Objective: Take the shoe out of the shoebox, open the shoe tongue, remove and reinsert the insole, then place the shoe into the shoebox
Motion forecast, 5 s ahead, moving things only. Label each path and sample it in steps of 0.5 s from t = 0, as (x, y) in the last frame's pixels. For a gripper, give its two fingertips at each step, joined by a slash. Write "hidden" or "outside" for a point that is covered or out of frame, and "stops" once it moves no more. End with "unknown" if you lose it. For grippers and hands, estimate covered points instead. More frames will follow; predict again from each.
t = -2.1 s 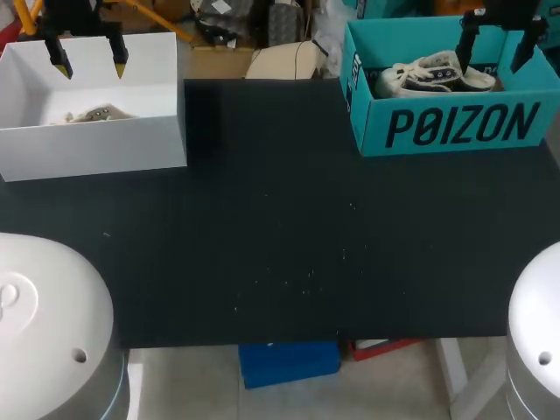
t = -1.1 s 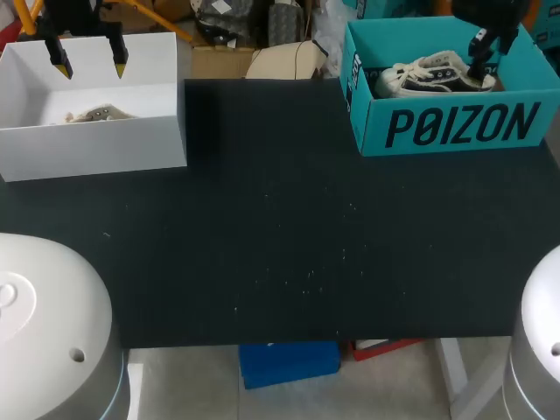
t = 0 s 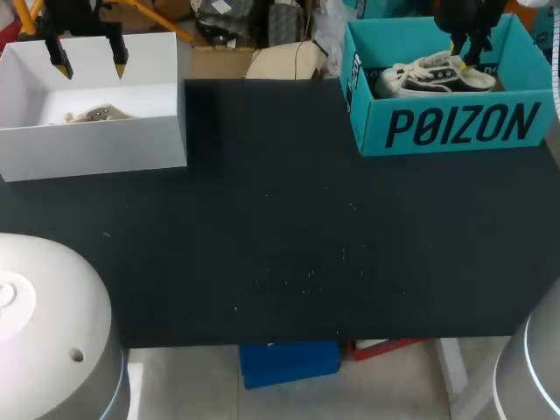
black and white sneaker: (435, 81) (435, 81) (435, 81) (435, 81) (435, 81) (435, 81) (440, 76) (455, 53) (467, 30) (452, 24) (377, 66)
robot's right gripper: (461, 71)/(454, 58) (453, 76)/(448, 63) (448, 79)/(446, 68) (446, 88)/(445, 78) (441, 96)/(441, 86) (442, 94)/(442, 90) (449, 84)/(449, 84) (462, 59)/(462, 58) (479, 36)/(479, 35) (461, 30)/(461, 29) (385, 80)/(385, 79)

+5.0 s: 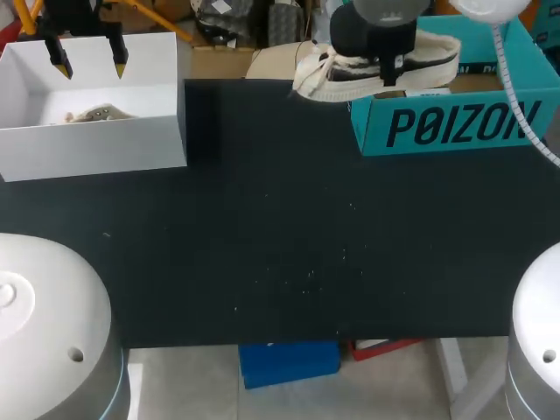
black and white sneaker: (377, 66) (336, 135) (303, 183) (279, 204) (271, 208) stops
blue-edged insole: hidden (326, 166) (306, 188) (282, 207) (274, 212) (274, 213) hidden hidden hidden hidden hidden
robot's right gripper: (385, 80)/(385, 79) (342, 157)/(342, 156) (307, 202)/(307, 202) (284, 217)/(284, 217) (280, 224)/(281, 213) (283, 223)/(278, 183) (318, 211)/(303, 171) (330, 212)/(315, 171) (330, 212)/(316, 171) (335, 207)/(326, 168) (337, 208)/(334, 172)

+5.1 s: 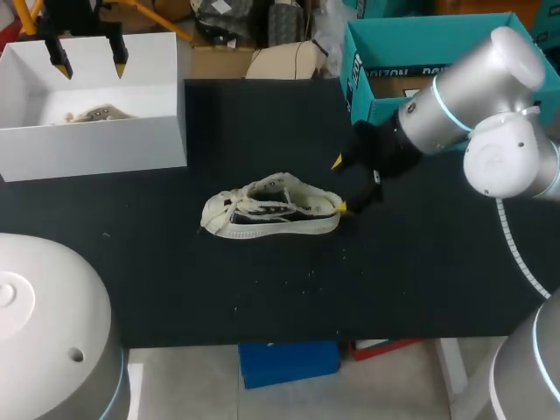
robot's left gripper: (71, 75)/(117, 75) (71, 75)/(117, 75) (71, 75)/(117, 75) (71, 75)/(117, 75) (71, 75)/(117, 75) (71, 75)/(117, 75) (110, 77)/(157, 75) (134, 92)/(181, 88) (169, 96)/(216, 94) (217, 130)/(263, 132) (239, 155)/(283, 163)
robot's right gripper: (336, 211)/(334, 175) (328, 215)/(329, 183) (319, 221)/(319, 189) (314, 230)/(314, 199) (311, 233)/(311, 203) stops

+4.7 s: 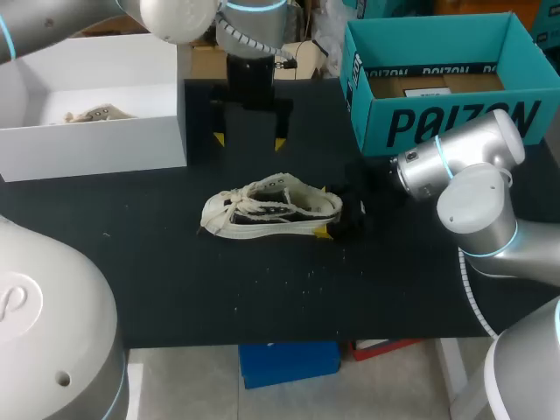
robot's left gripper: (227, 142)/(272, 147) (246, 164)/(290, 174) (252, 181)/(294, 191) (252, 194)/(293, 205) (268, 195)/(280, 199) (279, 195)/(280, 195) (268, 181)/(269, 181) (234, 181)/(235, 181) (207, 182)/(232, 189) (177, 191)/(221, 199) (178, 188)/(222, 197)

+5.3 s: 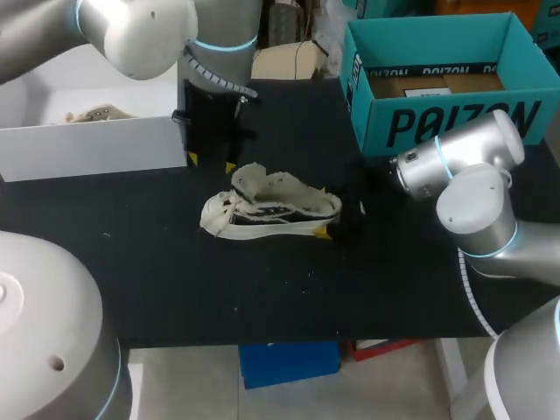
robot's left gripper: (199, 162)/(225, 169) (231, 149)/(231, 150) (235, 149)/(235, 149) (261, 156)/(261, 156) (276, 172)/(276, 172) (280, 180)/(280, 180) (284, 202)/(284, 202) (288, 217)/(288, 217) (289, 221)/(289, 221) (286, 222)/(286, 222) (287, 228)/(287, 228)

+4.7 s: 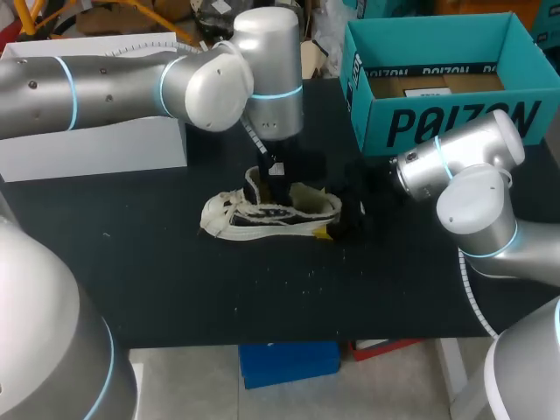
robot's left gripper: (287, 228)/(287, 228) (289, 226)/(288, 229) (283, 220)/(283, 231) (276, 219)/(276, 231) (273, 217)/(274, 226) (272, 224)/(272, 225) (272, 227)/(271, 228) (268, 218)/(268, 219) (271, 216)/(270, 218) (280, 208)/(276, 224) (288, 210)/(285, 227)

